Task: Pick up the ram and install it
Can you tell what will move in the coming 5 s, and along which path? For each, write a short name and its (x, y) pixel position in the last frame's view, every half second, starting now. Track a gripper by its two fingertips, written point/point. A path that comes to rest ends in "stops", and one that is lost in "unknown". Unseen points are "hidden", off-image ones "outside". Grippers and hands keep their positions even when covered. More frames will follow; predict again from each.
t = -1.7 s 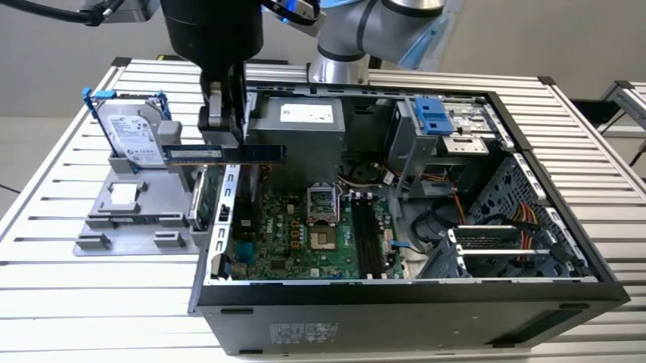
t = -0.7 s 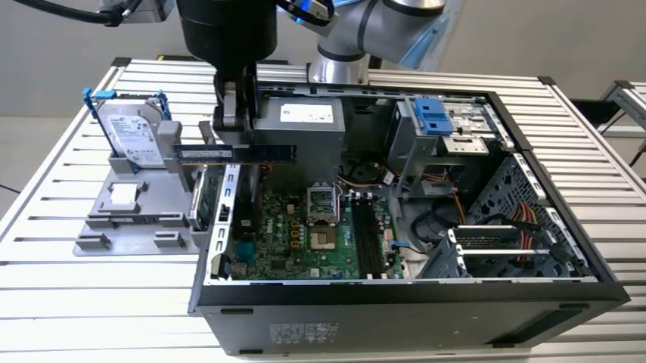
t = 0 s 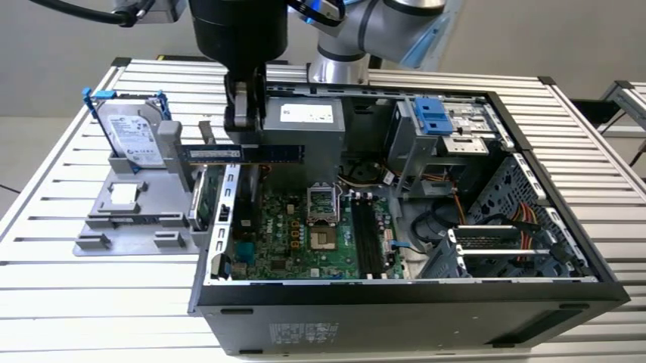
blue RAM stick: (243, 154) (249, 154) (254, 154) (260, 154) (265, 154) (271, 154) (278, 154) (285, 154) (289, 154) (294, 154) (299, 154)
gripper: (256, 155)/(256, 155) (262, 155)/(262, 155) (268, 155)/(268, 155) (274, 155)/(274, 155) (278, 155)/(278, 155) (283, 155)/(283, 155) (288, 155)/(288, 155) (296, 155)/(296, 155) (301, 155)/(301, 155) (306, 155)/(306, 155) (311, 155)/(311, 155)

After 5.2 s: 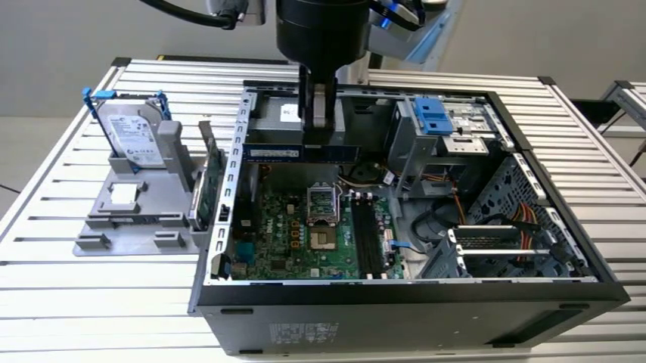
blue RAM stick: (301, 154) (306, 154) (311, 154) (316, 154) (322, 154) (328, 154) (333, 153) (336, 153) (339, 151) (343, 150) (345, 149)
gripper: (313, 155)/(313, 155) (317, 155)/(317, 155) (322, 156)/(322, 156) (327, 155)/(327, 155) (334, 155)/(334, 155) (340, 155)/(340, 155) (344, 155)/(344, 155) (347, 154)/(347, 154) (350, 152)/(350, 152) (352, 151)/(352, 151) (354, 149)/(354, 149)

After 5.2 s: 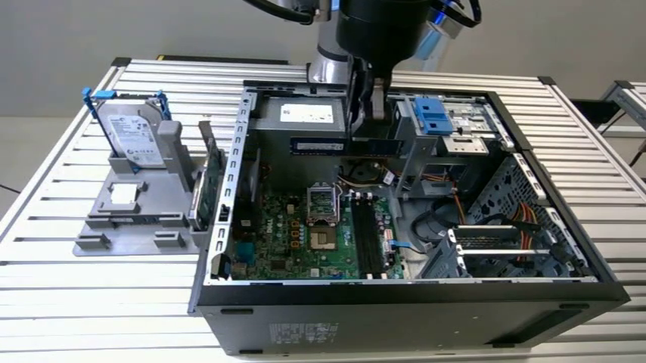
blue RAM stick: (346, 148) (349, 147) (353, 146) (357, 146) (360, 145) (364, 145) (367, 144) (371, 144) (374, 143) (378, 142) (381, 142)
gripper: (355, 149)/(355, 149) (359, 148)/(359, 148) (362, 147)/(362, 147) (366, 147)/(366, 147) (369, 147)/(369, 147) (372, 146)/(372, 146) (376, 146)/(376, 146) (379, 145)/(379, 145) (382, 144)/(382, 144) (386, 144)/(386, 144) (389, 144)/(389, 144)

